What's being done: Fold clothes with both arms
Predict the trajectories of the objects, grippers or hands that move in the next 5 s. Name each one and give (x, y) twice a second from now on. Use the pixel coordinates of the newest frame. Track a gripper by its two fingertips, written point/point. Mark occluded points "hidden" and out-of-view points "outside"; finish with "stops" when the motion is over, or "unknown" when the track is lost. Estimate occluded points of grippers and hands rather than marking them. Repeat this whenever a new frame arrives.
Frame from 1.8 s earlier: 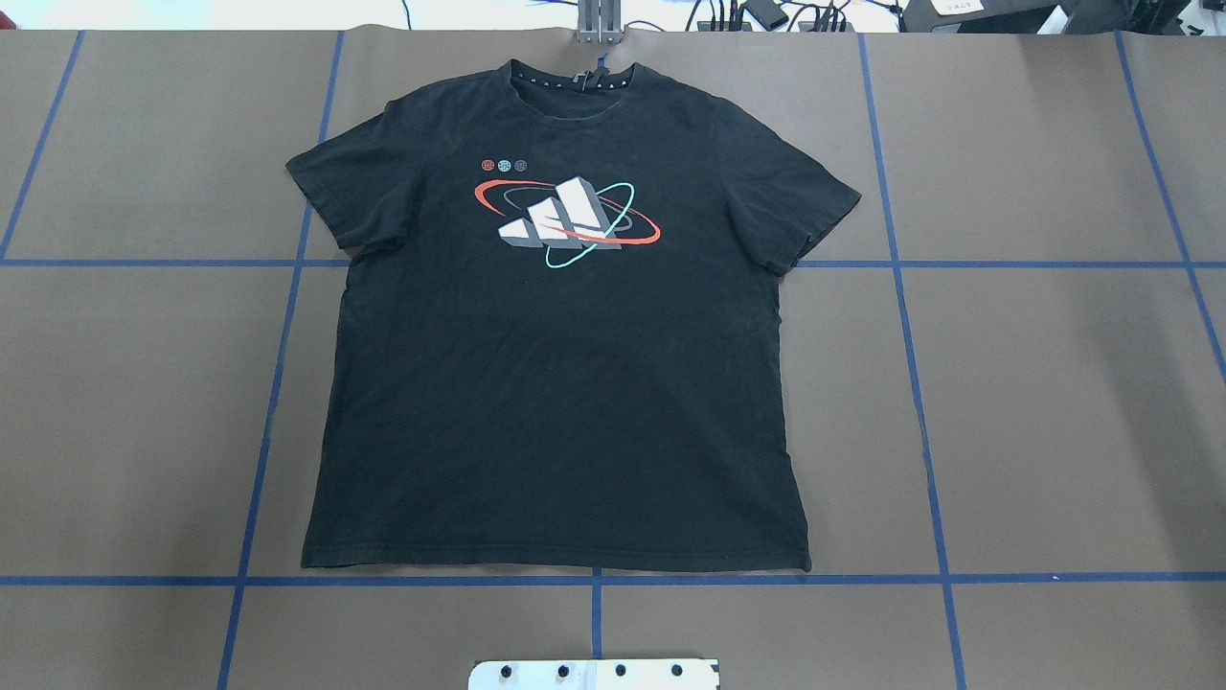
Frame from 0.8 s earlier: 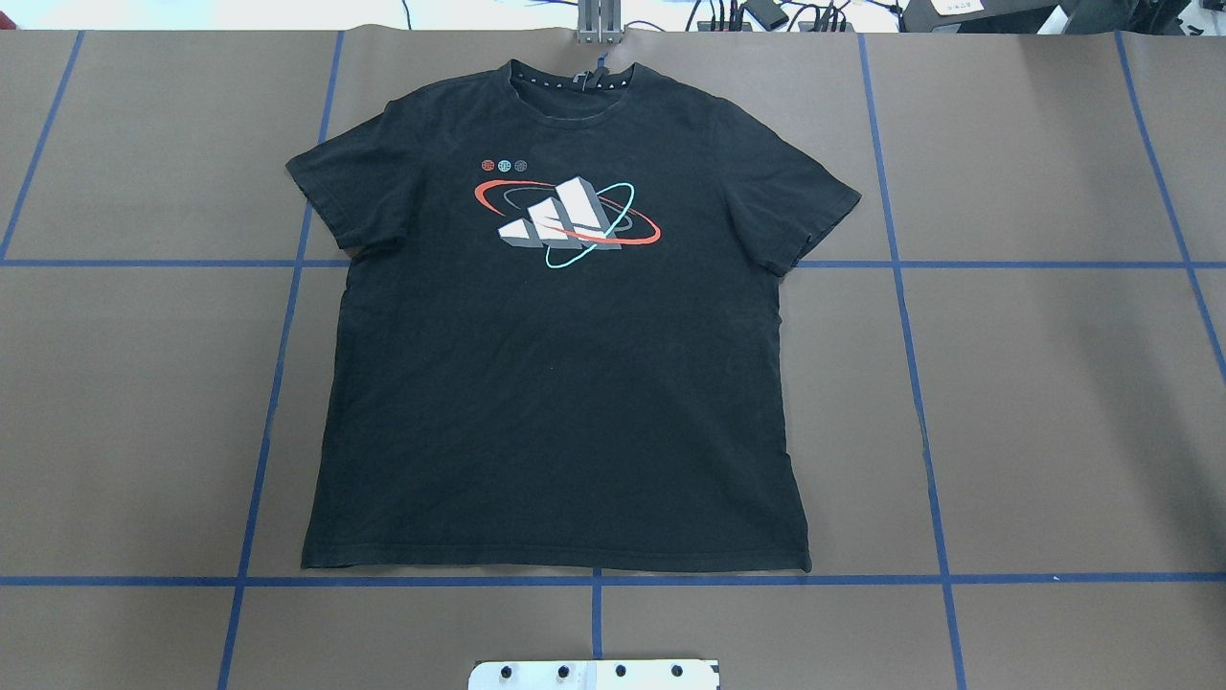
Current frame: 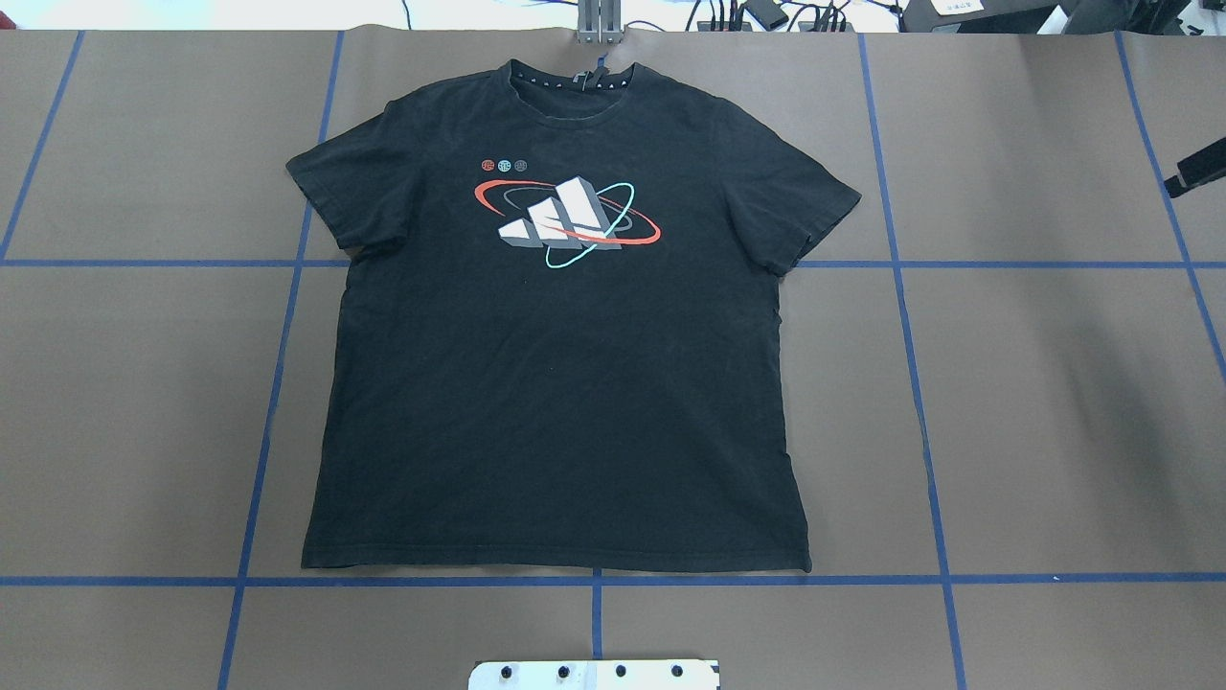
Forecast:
robot's left gripper: outside outside outside/(25, 139) outside/(38, 147) outside/(41, 150) stops
robot's right gripper: (1168, 189)/outside (1044, 144)/(1113, 138) (907, 139)/(970, 146) (818, 163)/(873, 172) (805, 188)/(855, 193) (815, 193)/(864, 193) (821, 192)/(865, 191) (829, 192)/(856, 192) (834, 191)/(853, 190) (841, 189)/(844, 189) (819, 169)/(820, 169)

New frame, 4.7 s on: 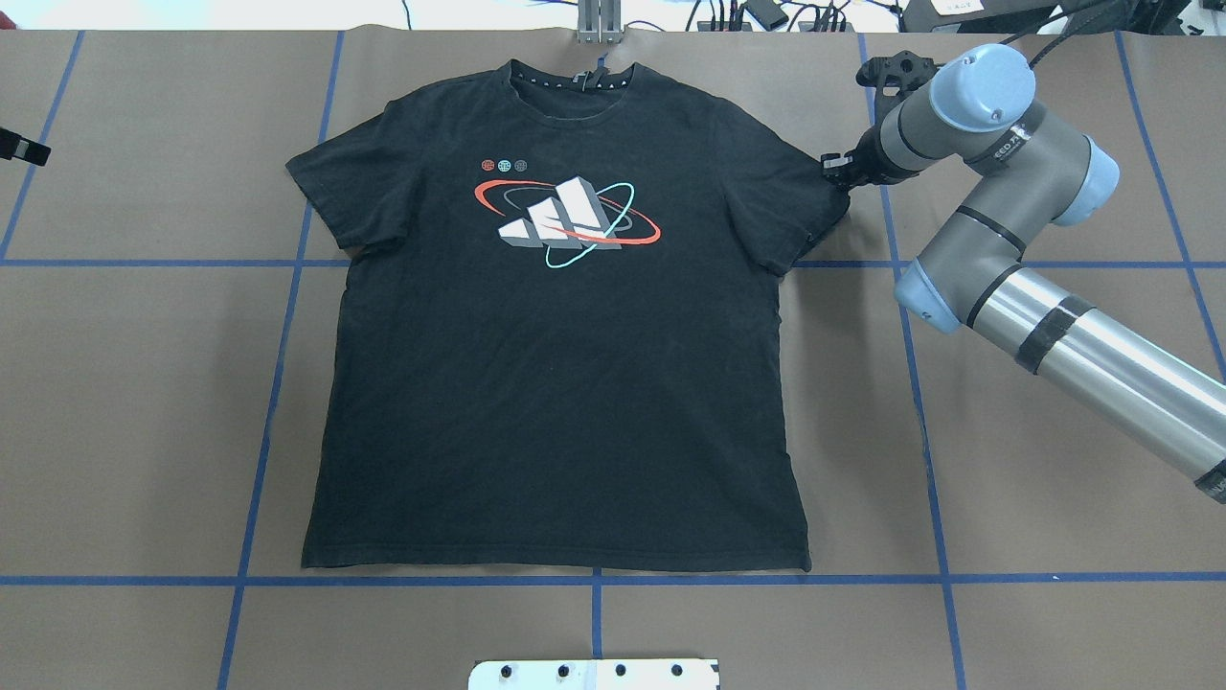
robot's left gripper: outside/(46, 158) outside/(46, 157) outside/(46, 157) outside/(47, 157) outside/(47, 157) (12, 125)/(65, 153) (131, 120)/(185, 143) (218, 117)/(277, 125) (245, 137)/(305, 139) (250, 141)/(308, 143) (272, 154)/(318, 157)
robot's right gripper: (839, 184)/(840, 184) (799, 156)/(800, 156) (736, 137)/(736, 137) (690, 153)/(691, 154) (674, 173)/(675, 173) (661, 160)/(703, 161) (698, 136)/(766, 131) (812, 139)/(881, 129) (905, 147)/(975, 134) stops

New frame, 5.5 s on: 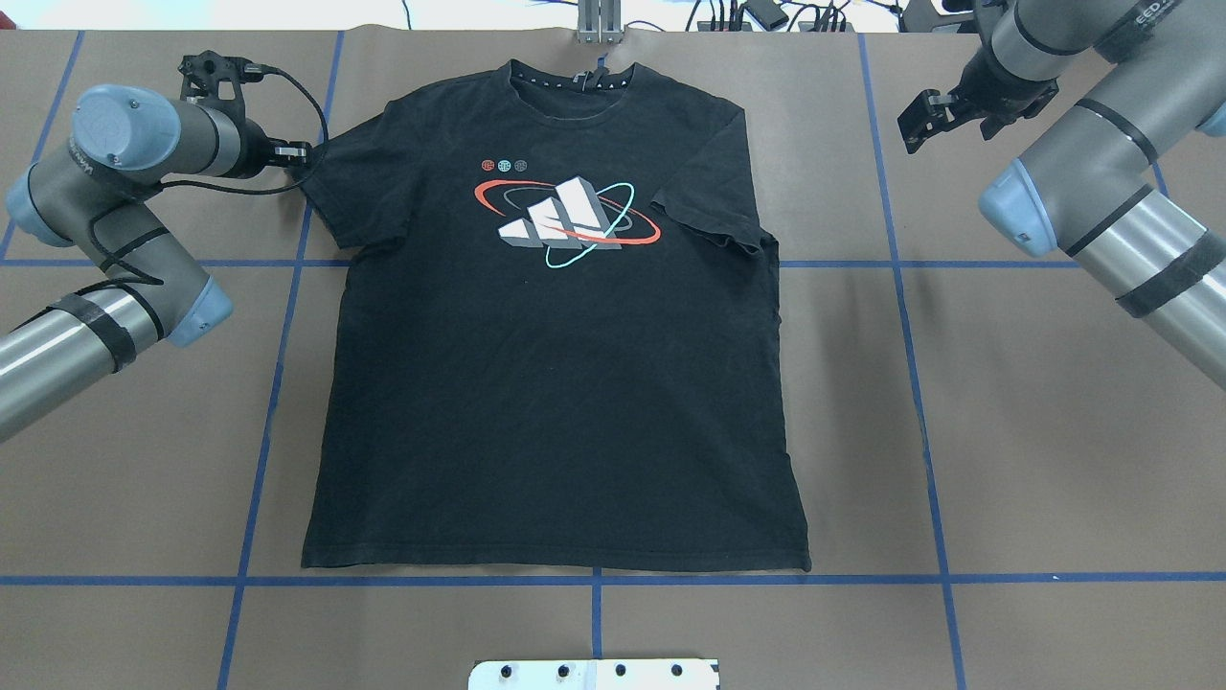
robot's left gripper: (283, 158)/(312, 160) (284, 160)/(309, 162) (286, 162)/(307, 163) (295, 161)/(302, 162) (314, 150)/(315, 150) (371, 120)/(372, 120) (459, 145)/(460, 145) (487, 153)/(488, 152) (478, 152)/(505, 141) (444, 189)/(503, 175) (382, 278)/(441, 270)
robot's right gripper: (910, 148)/(979, 135) (906, 147)/(975, 134) (904, 148)/(973, 135) (903, 148)/(972, 135) (903, 148)/(972, 135) (902, 148)/(971, 135) (901, 147)/(971, 134) (901, 149)/(970, 136) (900, 151)/(970, 139) (884, 166)/(954, 160) (879, 266)/(953, 270)

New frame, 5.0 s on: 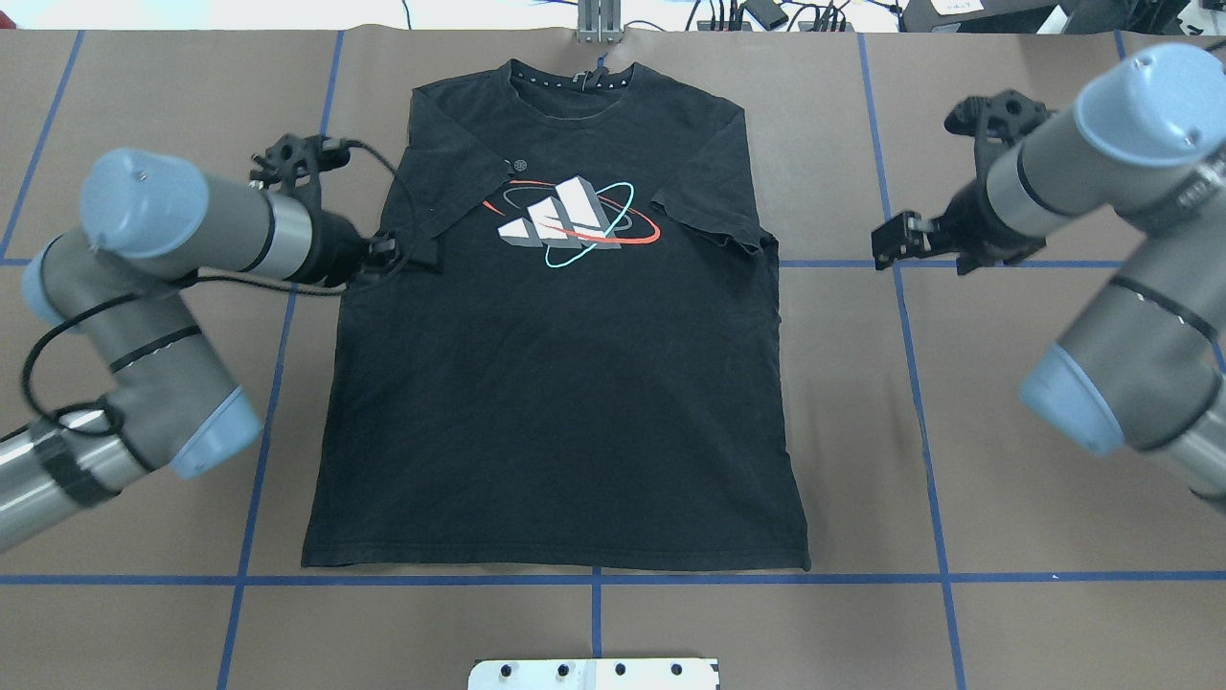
robot's left gripper: (384, 275)/(443, 266) (331, 401)/(393, 397) (326, 502)/(397, 497) (294, 529)/(367, 525) (294, 541)/(358, 539) (306, 543)/(346, 542) (297, 546)/(336, 545) (302, 551)/(334, 550) (310, 555)/(332, 554) (320, 554)/(323, 554) (324, 555)/(326, 555)
robot's right gripper: (878, 262)/(953, 266) (876, 392)/(956, 396) (873, 470)/(956, 473) (865, 487)/(948, 491) (864, 487)/(947, 490) (863, 484)/(946, 488) (863, 484)/(946, 487) (863, 484)/(946, 487) (863, 484)/(946, 487) (863, 484)/(946, 488) (860, 494)/(942, 497)

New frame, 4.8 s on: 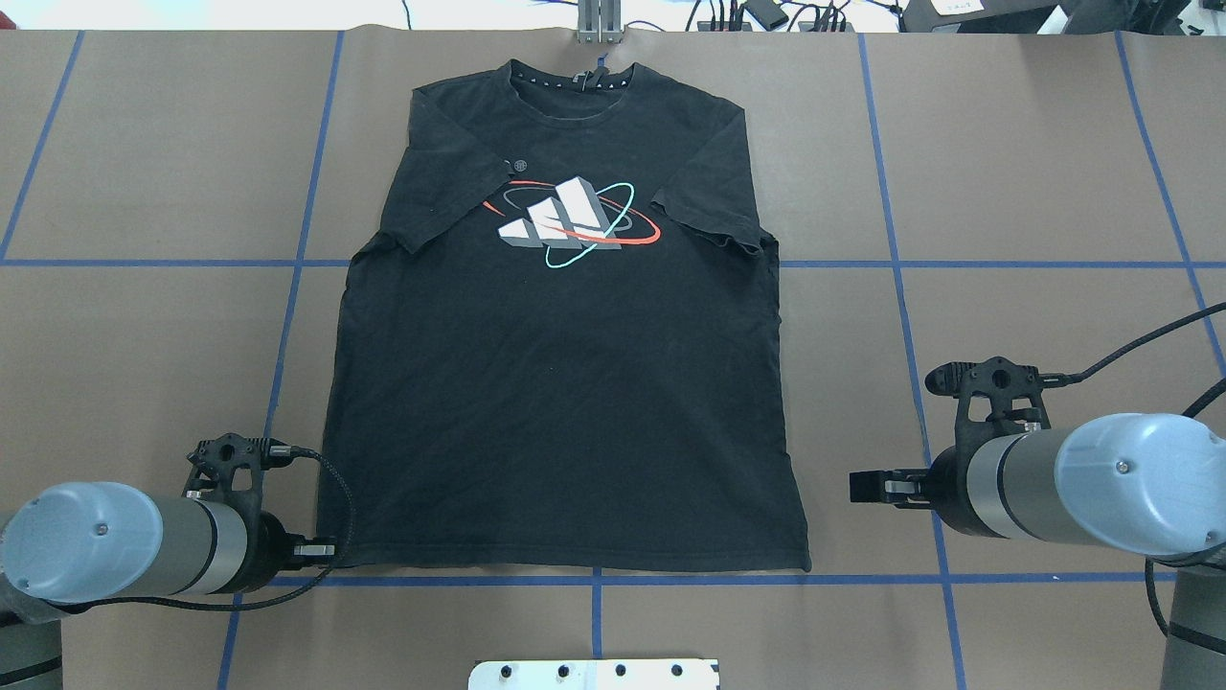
black printed t-shirt: (563, 339) (563, 339) (563, 339) (563, 339) (563, 339) (563, 339) (563, 339) (563, 339) (564, 340) (575, 370) (602, 449)
robot's left gripper: (323, 555)/(325, 554) (327, 554)/(329, 554) (330, 551)/(332, 551) (330, 551)/(333, 551) (330, 550)/(332, 550) (330, 550)/(332, 550) (329, 550)/(331, 550) (329, 550)/(331, 550) (330, 549)/(333, 549) (323, 564)/(325, 564) (306, 621)/(309, 622)
robot's right gripper: (863, 489)/(945, 492) (850, 509)/(931, 510) (796, 519)/(874, 521) (777, 537)/(841, 538) (767, 533)/(819, 534) (773, 533)/(815, 533) (782, 533)/(805, 533) (785, 534)/(803, 534) (798, 536)/(799, 536) (823, 544)/(824, 544) (886, 668)/(887, 668)

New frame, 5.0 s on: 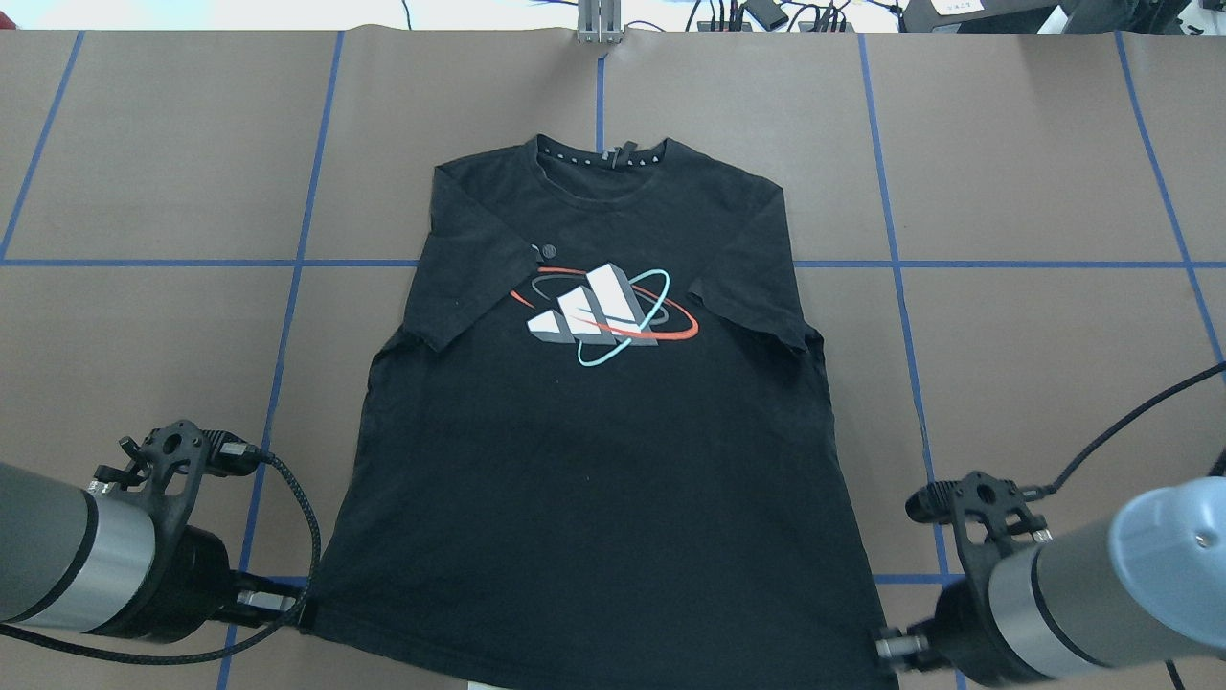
black printed t-shirt: (601, 448) (615, 472) (622, 428) (628, 387) (629, 365) (627, 352) (624, 342) (625, 334) stops
robot's left gripper: (307, 618)/(310, 618) outside (377, 508)/(379, 508) (403, 328)/(405, 327) (418, 236)/(421, 236) (433, 196)/(435, 195) (435, 184)/(437, 183) (442, 182)/(444, 181) stops
robot's right gripper: (884, 662)/(885, 662) outside (897, 545)/(898, 545) (908, 410)/(909, 410) (900, 342)/(901, 342) (879, 304)/(880, 305) (855, 277)/(857, 277) (862, 267)/(863, 267) (860, 265)/(861, 265) (865, 265)/(866, 265) (869, 261)/(872, 262)

